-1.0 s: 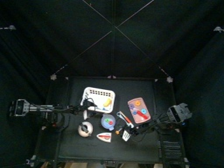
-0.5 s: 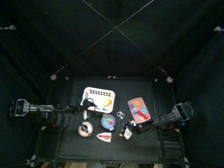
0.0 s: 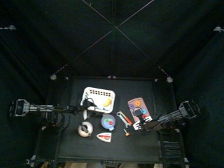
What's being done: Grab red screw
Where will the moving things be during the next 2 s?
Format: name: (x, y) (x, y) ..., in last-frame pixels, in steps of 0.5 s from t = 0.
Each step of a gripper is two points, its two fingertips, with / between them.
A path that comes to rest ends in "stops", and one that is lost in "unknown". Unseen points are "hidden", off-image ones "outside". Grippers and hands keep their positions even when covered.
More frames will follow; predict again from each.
orange-headed toy screw: (127, 133) (127, 133) (123, 133) stops
right gripper: (132, 126)/(141, 120) (137, 123)/(146, 117) (139, 121)/(147, 116) stops

